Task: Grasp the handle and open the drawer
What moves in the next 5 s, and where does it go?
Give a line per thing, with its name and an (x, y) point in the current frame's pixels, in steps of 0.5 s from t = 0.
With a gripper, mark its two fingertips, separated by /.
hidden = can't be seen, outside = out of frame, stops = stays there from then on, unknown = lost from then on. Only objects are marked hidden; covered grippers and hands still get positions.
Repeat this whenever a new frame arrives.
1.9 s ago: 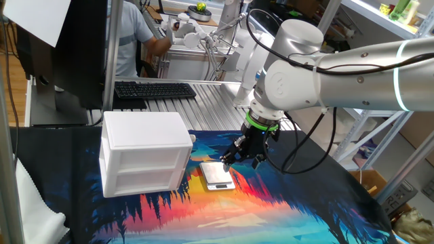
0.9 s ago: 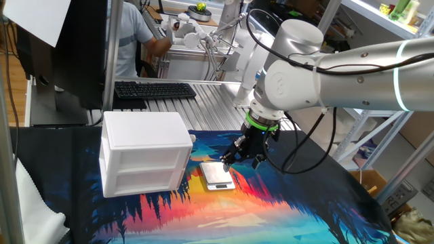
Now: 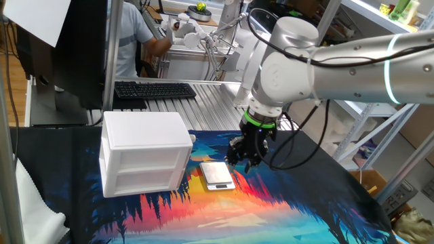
gripper: (230, 172)/(246, 173) (237, 173)/(238, 173) (235, 171)/(235, 171) (232, 167)/(232, 167) (225, 161)/(225, 161) (220, 156)/(220, 156) (216, 154)/(216, 154) (211, 149)/(211, 149) (209, 146)/(209, 146) stops

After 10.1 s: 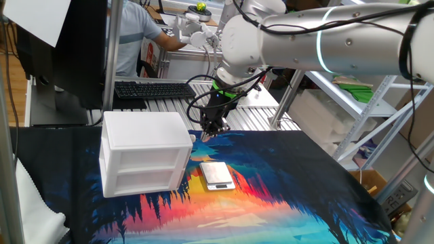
gripper: (203, 140)/(203, 140) (200, 137)/(200, 137) (197, 134)/(197, 134) (195, 128)/(196, 132) (193, 128)/(195, 132) (191, 129)/(193, 133) (191, 129)/(193, 134) (190, 128)/(194, 135) (191, 131)/(194, 138) stops

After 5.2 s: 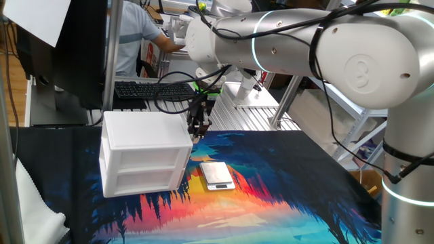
white plastic drawer: (149, 142) (149, 142) (149, 142) (150, 142) (153, 143) (155, 143) (157, 143) (159, 143) (161, 143) (162, 143) (165, 143)
gripper: (190, 133)/(194, 141) (191, 135)/(193, 139) (192, 135)/(194, 139) (193, 135)/(195, 139) (194, 134)/(197, 138) (196, 134)/(199, 138) (198, 134)/(200, 138) (198, 134)/(201, 138) (200, 134)/(203, 138) (201, 134)/(204, 138) (203, 133)/(206, 137)

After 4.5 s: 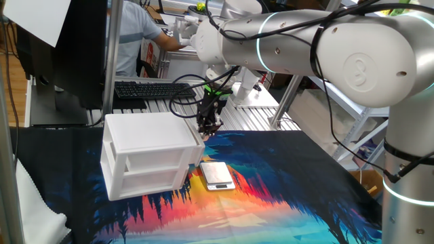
white plastic drawer: (162, 143) (165, 143) (167, 143) (169, 143) (172, 143) (174, 143) (176, 143) (177, 142) (179, 142) (183, 140) (185, 140)
gripper: (201, 134)/(204, 138) (203, 134)/(206, 138) (205, 133)/(208, 138) (206, 133)/(210, 137) (208, 134)/(211, 138) (209, 132)/(212, 136) (212, 132)/(215, 136) (213, 131)/(216, 135) (214, 130)/(217, 134) (217, 129)/(220, 133) (218, 128)/(221, 132)

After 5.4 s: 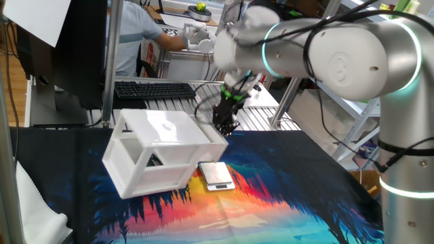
white plastic drawer cabinet: (153, 152) (148, 155) (143, 161) stops
gripper: (217, 133)/(220, 136) (214, 127)/(217, 131) (212, 113)/(219, 120) (212, 111)/(224, 119) (213, 111)/(225, 122) (216, 111)/(228, 123) (216, 112)/(228, 123) (216, 112)/(229, 124) (216, 112)/(229, 124) (213, 113)/(227, 125) (211, 118)/(226, 129)

